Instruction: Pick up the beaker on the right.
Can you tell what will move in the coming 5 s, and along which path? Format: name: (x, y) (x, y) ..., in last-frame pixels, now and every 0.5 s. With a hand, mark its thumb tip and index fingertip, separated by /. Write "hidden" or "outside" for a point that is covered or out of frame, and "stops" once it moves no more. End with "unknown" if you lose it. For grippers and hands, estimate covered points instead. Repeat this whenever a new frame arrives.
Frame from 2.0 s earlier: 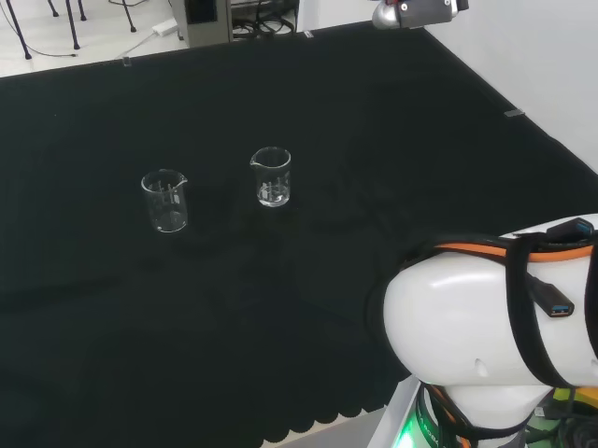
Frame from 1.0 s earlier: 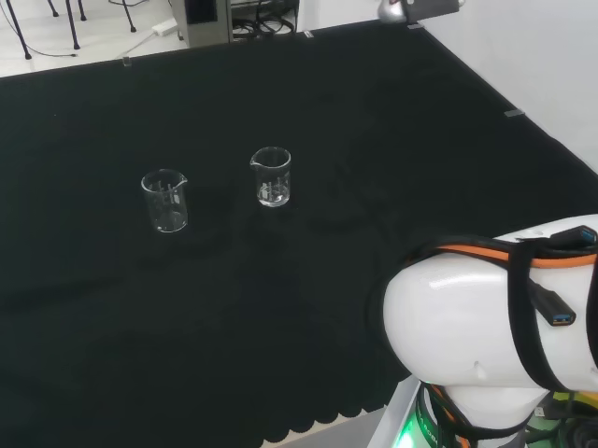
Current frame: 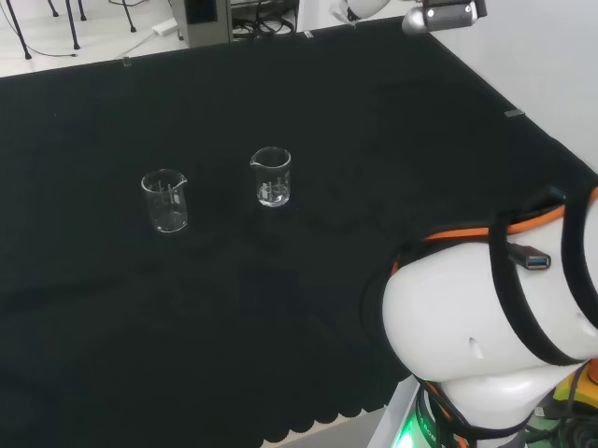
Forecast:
white robot hand: outside outside (306, 78)/(309, 33) (298, 97)/(299, 53) (290, 115)/(288, 73) (284, 131)/(281, 89) (281, 144)/(277, 100) (285, 152)/(279, 109) (286, 161)/(278, 119) (286, 168)/(275, 126) (284, 175)/(272, 132)

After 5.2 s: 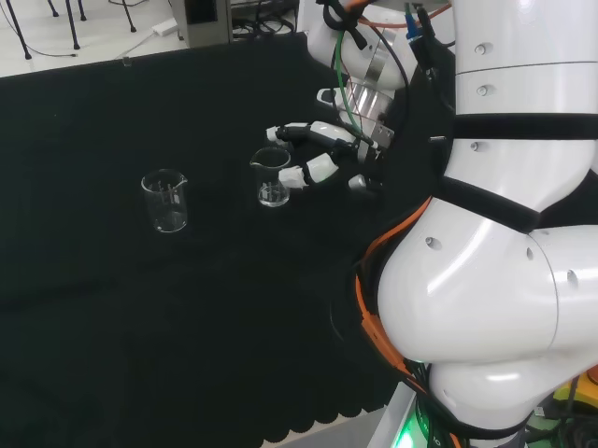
clear glass beaker with liquid: (272, 176) (272, 176) (271, 178) (271, 179) (270, 180) (270, 180) (270, 180) (269, 182) (270, 179) (276, 170) (278, 154)
white robot hand: (283, 177)/(270, 134) (277, 181)/(263, 139) (272, 185)/(258, 144) (268, 187)/(256, 147) (266, 188)/(255, 150) (264, 188)/(253, 151) (262, 188)/(252, 153) (257, 189)/(250, 161) (253, 187)/(250, 165) (254, 179)/(254, 156) (254, 163)/(256, 140)

